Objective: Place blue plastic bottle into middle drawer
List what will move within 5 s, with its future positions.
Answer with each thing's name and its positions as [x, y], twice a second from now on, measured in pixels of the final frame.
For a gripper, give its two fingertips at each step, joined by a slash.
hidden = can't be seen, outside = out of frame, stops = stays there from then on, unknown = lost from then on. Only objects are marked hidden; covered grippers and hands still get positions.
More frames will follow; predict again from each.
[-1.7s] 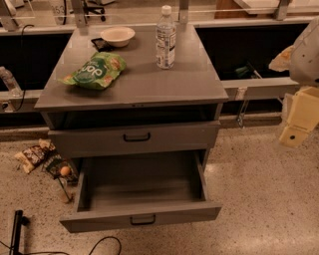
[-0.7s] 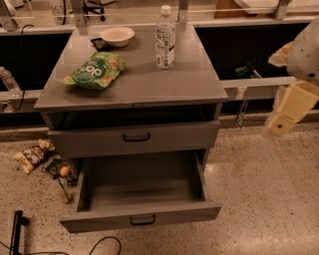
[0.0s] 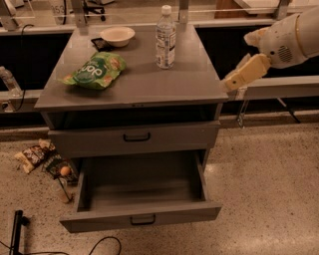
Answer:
clear plastic water bottle with white cap: [166, 40] [166, 40] [166, 40] [166, 40] [166, 40] [166, 40] [166, 40] [166, 39] [170, 40] [174, 41] [179, 42]
robot gripper with cream fingers: [222, 87]/[245, 38] [210, 82]/[236, 39] [198, 77]/[226, 39] [189, 65]/[220, 33] [176, 55]/[203, 29] [159, 50]/[181, 27] [151, 49]/[170, 28] [152, 47]/[164, 32] [157, 47]/[164, 37] [160, 48]/[168, 38] [163, 50]/[171, 38]

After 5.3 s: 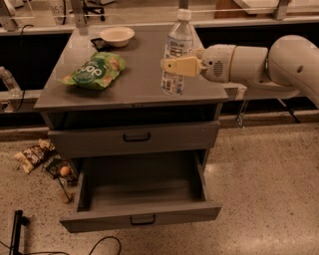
clear plastic water bottle with white cap: [177, 56] [174, 75] [171, 93] [164, 117] [161, 128] [160, 139] [163, 156] [170, 167] [176, 171] [177, 172] [176, 174]
robot gripper with cream fingers: [161, 65]/[169, 52] [159, 84]/[166, 71] [155, 101]/[163, 89] [150, 124]/[158, 112] [147, 136]/[155, 123] [148, 147]/[156, 134] [151, 162]/[159, 149] [158, 174]/[165, 160] [165, 177]/[172, 165] [166, 178]/[173, 165] [166, 181]/[173, 167]

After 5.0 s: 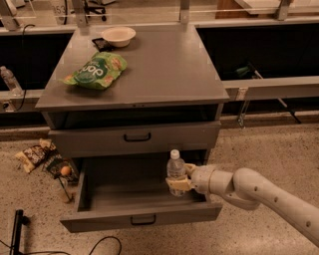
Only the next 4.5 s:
robot gripper with cream fingers: [166, 181]/[173, 167] [166, 183]/[173, 168] [166, 184]/[172, 169] [166, 185]/[172, 170] [167, 185]/[173, 170] [168, 186]/[174, 171] [169, 185]/[175, 170] [168, 191]/[181, 162] [171, 189]/[184, 161] [178, 196]/[194, 159]

